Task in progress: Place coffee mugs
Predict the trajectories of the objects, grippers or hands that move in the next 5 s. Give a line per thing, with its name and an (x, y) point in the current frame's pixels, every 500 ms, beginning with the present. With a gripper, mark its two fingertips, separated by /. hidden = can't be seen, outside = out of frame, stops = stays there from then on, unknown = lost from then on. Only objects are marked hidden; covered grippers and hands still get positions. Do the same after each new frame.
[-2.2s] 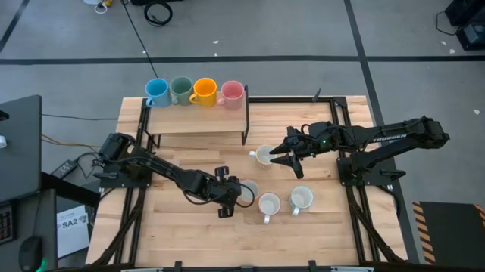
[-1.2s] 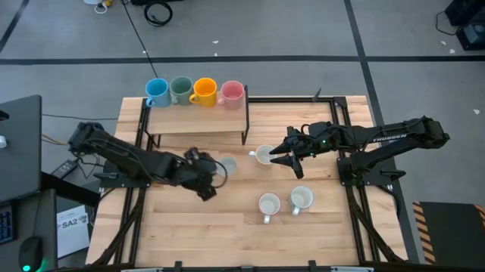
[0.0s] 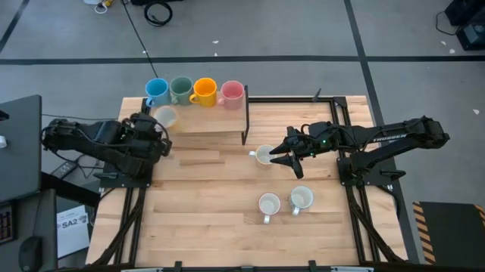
yellow patterned mug: (167, 119) (162, 116) (157, 112) stops
robot's left gripper: (160, 130)/(163, 132) (152, 123)/(155, 124) (153, 122)/(155, 123) (152, 121)/(155, 121) (155, 121)/(158, 121) (154, 121)/(157, 121) (151, 120)/(158, 121) (151, 121)/(159, 123) (159, 126)/(166, 129) (196, 142)/(200, 149) (215, 165)/(218, 173)
robot's right gripper: (270, 161)/(270, 154) (270, 161)/(270, 154) (270, 161)/(270, 154) (270, 161)/(270, 154) (270, 161)/(270, 154) (270, 161)/(270, 154) (270, 161)/(270, 154) (270, 161)/(270, 154) (269, 155)/(270, 148) stops

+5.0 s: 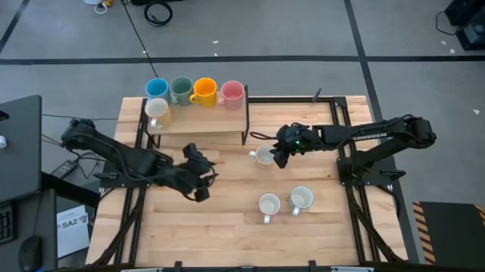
robot's left gripper: (215, 165)/(218, 173) (222, 169)/(224, 177) (222, 169)/(225, 177) (222, 169)/(225, 177) (222, 169)/(225, 177) (223, 168)/(226, 176) (236, 162)/(239, 170) (249, 157)/(252, 165) stops
robot's right gripper: (270, 152)/(274, 147) (268, 150)/(272, 145) (271, 149)/(275, 143) (273, 154)/(277, 149) (272, 155)/(275, 152) (265, 153)/(266, 152) (258, 156)/(258, 155) (258, 159)/(258, 158) stops

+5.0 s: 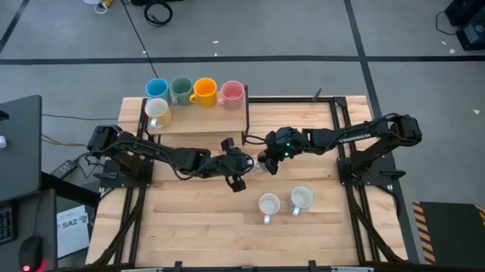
pink patterned mug: (259, 163) (246, 153) (232, 144) (219, 134) (206, 120) (199, 109) (202, 109) (205, 111) (210, 115) (218, 119) (228, 116)
robot's left gripper: (251, 160)/(252, 163) (250, 162)/(251, 166) (240, 158)/(242, 161) (208, 136)/(211, 138) (194, 123)/(198, 124) (189, 111)/(193, 112) (194, 112)/(198, 113) (195, 113)/(198, 114) (196, 121)/(199, 122) (199, 118)/(202, 119) (213, 114)/(215, 115)
robot's right gripper: (257, 160)/(259, 156) (257, 163)/(259, 157) (262, 148)/(263, 142) (265, 145)/(266, 138) stops

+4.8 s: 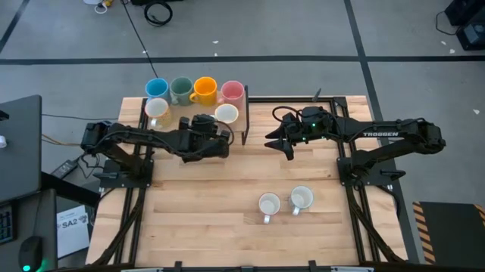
pink patterned mug: (226, 118) (231, 115) (232, 116) (234, 116) (234, 116) (234, 116) (234, 115) (235, 110) stops
robot's left gripper: (209, 117)/(212, 118) (215, 111)/(217, 112) (217, 111)/(219, 111) (218, 112)/(220, 112) (218, 111)/(220, 112) (218, 111)/(220, 112) (219, 112)/(221, 113) (219, 112)/(221, 113) (217, 112)/(223, 114) (215, 115)/(222, 118) (217, 144)/(221, 150)
robot's right gripper: (264, 145)/(265, 138) (264, 145)/(265, 138) (264, 145)/(265, 138) (264, 143)/(265, 136) (254, 138)/(255, 130) (240, 140)/(241, 132) (239, 130)/(241, 123) (241, 125)/(243, 117) (240, 126)/(242, 119) (241, 129)/(242, 121) (254, 144)/(253, 137)

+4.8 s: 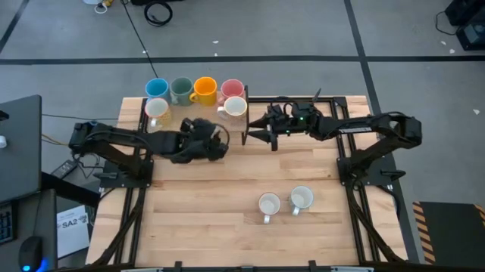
blue patterned white mug: (269, 205) (269, 205) (269, 205) (269, 205) (269, 205) (263, 198) (258, 190) (254, 183) (250, 175) (248, 171) (247, 171)
robot's left gripper: (214, 126)/(220, 130) (219, 170)/(221, 178) (221, 181)/(223, 190) (221, 181)/(223, 190) (222, 182)/(224, 190) (223, 182)/(225, 191) (224, 181)/(226, 189) (237, 178)/(240, 186) (240, 173)/(244, 181) (242, 172)/(245, 178) (242, 173)/(244, 177)
robot's right gripper: (247, 133)/(247, 125) (262, 172)/(259, 165) (271, 192)/(270, 184) (271, 196)/(270, 187) (269, 200)/(269, 191) (266, 196)/(266, 193) (254, 177)/(255, 176) (250, 165)/(251, 164) stops

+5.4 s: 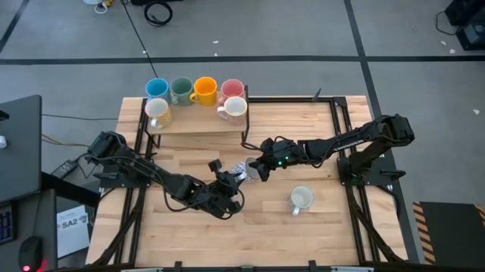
blue patterned white mug: (247, 171) (246, 171) (244, 171) (236, 161) (218, 138) (198, 120) (189, 111) (185, 113) (183, 111) stops
robot's left gripper: (242, 174)/(244, 177) (242, 173)/(244, 176) (241, 175)/(242, 178) (233, 168)/(235, 170) (215, 146)/(218, 148) (191, 123)/(195, 125) (186, 114)/(189, 115) (182, 116)/(185, 116) (181, 119)/(185, 119) stops
robot's right gripper: (249, 166)/(250, 164) (248, 170)/(251, 164) (249, 170)/(251, 164) (257, 157)/(258, 151) (263, 151)/(263, 144) stops

